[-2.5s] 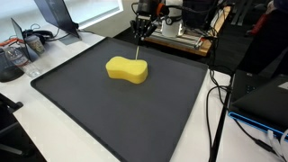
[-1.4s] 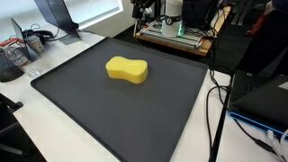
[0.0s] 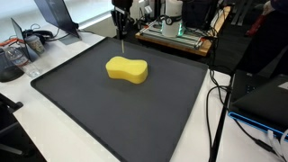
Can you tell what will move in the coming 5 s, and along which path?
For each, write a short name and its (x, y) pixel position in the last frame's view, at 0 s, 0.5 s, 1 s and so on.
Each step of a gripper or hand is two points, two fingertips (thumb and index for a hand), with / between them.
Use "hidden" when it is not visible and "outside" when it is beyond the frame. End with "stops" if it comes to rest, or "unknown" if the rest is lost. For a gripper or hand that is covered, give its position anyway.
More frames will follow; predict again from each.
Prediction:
thin wooden stick: (122, 45) (116, 54) (116, 61) (115, 63) (115, 61) (114, 48) (114, 44) (117, 46) (120, 49) (121, 53) (117, 58)
human hand: (266, 8)/(263, 14) (265, 6)/(264, 11) (258, 2)/(258, 8) (258, 2)/(258, 9) (267, 5)/(265, 11) (267, 7)/(265, 13) (267, 7)/(265, 13) (269, 7)/(266, 14) (270, 8)/(268, 15) (270, 11)/(269, 18) (266, 19)/(269, 30)
gripper: (121, 37)/(122, 38) (113, 47)/(114, 48) (114, 56)/(115, 57) (113, 59)/(114, 60) (113, 56)/(114, 57) (111, 41)/(112, 42) (112, 36)/(113, 37) (115, 34)/(116, 36) (118, 40)/(119, 42) (123, 47)/(123, 49) (119, 54)/(120, 56)

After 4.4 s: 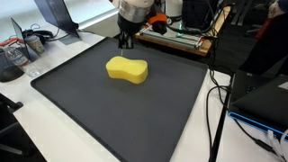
thin wooden stick: (122, 52) (118, 57) (114, 63) (107, 60) (100, 57) (94, 55) (90, 56) (86, 57) (87, 56) (95, 51) (104, 46)
human hand: (271, 9)/(269, 16) (267, 17)/(269, 27) (262, 25)/(268, 39) (249, 20)/(252, 31) (236, 14)/(235, 23) (228, 10)/(224, 17) (241, 8)/(237, 16) (253, 7)/(250, 15) (259, 7)/(257, 13) (260, 6)/(258, 12) (261, 5)/(259, 11)
gripper: (122, 45)/(122, 48) (122, 53)/(122, 55) (111, 54)/(112, 57) (99, 52)/(100, 54) (90, 50)/(91, 52) (88, 50)/(88, 51) (80, 50)/(81, 51) (77, 53)/(77, 54) (80, 49)/(81, 50) (90, 46)/(90, 46) (102, 40)/(102, 39)

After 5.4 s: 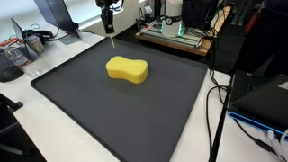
thin wooden stick: (112, 40) (119, 39) (125, 38) (143, 34) (157, 31) (158, 35) (151, 43) (141, 44) (134, 46) stops
human hand: (262, 5)/(260, 10) (262, 5)/(260, 10) (262, 5)/(260, 10) (264, 6)/(261, 13) (265, 8)/(262, 14) stops
gripper: (110, 33)/(110, 33) (119, 29)/(120, 29) (125, 29)/(127, 30) (144, 25)/(147, 26) (163, 20)/(165, 22) (165, 22)/(167, 24) (150, 34)/(153, 35) (138, 36)/(141, 36) (130, 38)/(133, 38) stops

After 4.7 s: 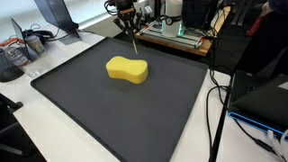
thin wooden stick: (135, 46) (135, 46) (133, 50) (131, 54) (133, 60) (135, 66) (136, 68) (137, 70) stops
human hand: (264, 9)/(261, 15) (265, 9)/(262, 15) (265, 8)/(263, 15) (267, 8)/(264, 14) (272, 8)/(269, 15) (277, 9)/(275, 16) (280, 9)/(278, 16) (281, 9)/(279, 16) (282, 9)/(279, 16) (281, 9)/(279, 16) (275, 9)/(273, 16)
gripper: (131, 39)/(134, 38) (131, 39)/(134, 39) (128, 42)/(130, 42) (129, 48)/(131, 47) (132, 55)/(134, 55) (134, 60)/(136, 60) (135, 63)/(137, 63) (135, 65)/(138, 65) stops

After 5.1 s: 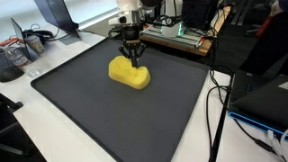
thin wooden stick: (135, 71) (135, 66) (136, 57) (140, 50) (138, 51) (137, 55) (138, 59) (139, 61) (132, 61) (128, 62) (127, 62)
human hand: (273, 9)/(270, 16) (263, 7)/(260, 14) (260, 7)/(258, 15) (262, 8)/(260, 15) (266, 9)/(263, 16) (268, 9)/(265, 17) (269, 9)/(267, 17) (270, 9)/(267, 17) (269, 9)/(267, 17) (268, 9)/(266, 17) (267, 8)/(269, 17)
gripper: (134, 66)/(136, 66) (133, 59)/(135, 59) (133, 49)/(136, 49) (141, 40)/(144, 40) (141, 40)/(143, 40) (137, 48)/(140, 48) (140, 54)/(142, 55) (142, 56)/(145, 58) (134, 56)/(136, 57) (126, 55)/(128, 56) (122, 54)/(125, 55)

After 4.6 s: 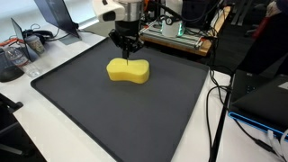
thin wooden stick: (127, 62) (127, 62) (125, 61) (120, 60) (114, 58) (116, 53) (120, 50) (118, 49) (117, 48) (118, 44) (126, 40)
human hand: (268, 9)/(266, 17) (267, 8)/(269, 17) (252, 5)/(255, 14) (252, 5)/(253, 13) (266, 8)/(264, 15) (267, 8)/(265, 15) (267, 7)/(265, 14) (268, 7)/(265, 14) (268, 6)/(266, 13) (269, 6)/(267, 13) (270, 6)/(268, 13)
gripper: (125, 55)/(127, 56) (122, 55)/(125, 56) (121, 56)/(123, 57) (113, 53)/(115, 53) (107, 52)/(109, 52) (111, 48)/(113, 48) (115, 44)/(116, 43) (116, 42)/(118, 41) (115, 41)/(117, 40) (117, 38)/(118, 38) (126, 32)/(128, 33)

